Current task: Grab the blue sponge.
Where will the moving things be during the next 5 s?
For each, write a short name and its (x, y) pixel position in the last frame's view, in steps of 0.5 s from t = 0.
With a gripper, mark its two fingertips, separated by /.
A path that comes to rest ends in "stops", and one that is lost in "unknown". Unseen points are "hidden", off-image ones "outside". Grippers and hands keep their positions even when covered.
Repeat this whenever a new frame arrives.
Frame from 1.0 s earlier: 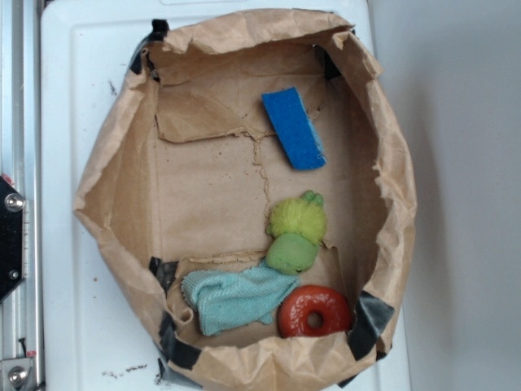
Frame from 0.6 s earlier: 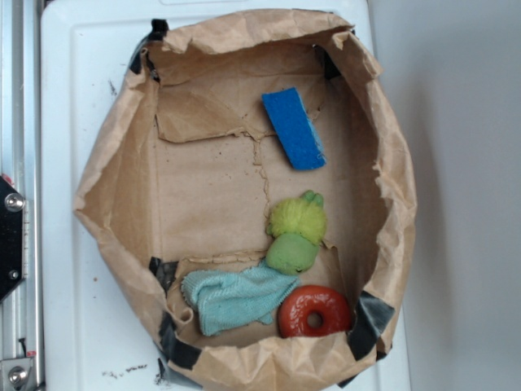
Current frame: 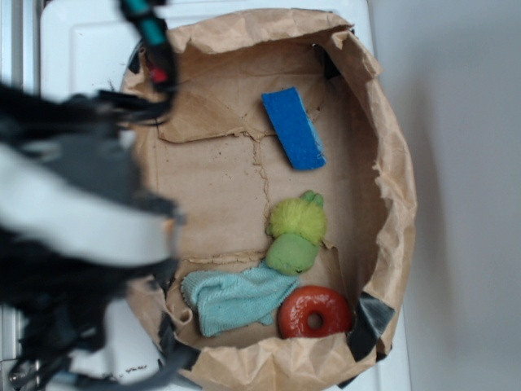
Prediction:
blue sponge: (294, 129) (294, 129) hidden hidden (294, 129) (294, 129) (294, 129) (294, 129) (296, 130) (292, 122) (263, 91)
black robot gripper: (53, 334)/(102, 273) (141, 285)/(190, 229) (196, 231)/(250, 177) (229, 190)/(284, 134) (267, 172)/(323, 116) (270, 169)/(325, 114) (274, 167)/(327, 114) (283, 161)/(328, 118) (288, 153)/(317, 129) (290, 144)/(313, 121) (270, 118)/(288, 86)

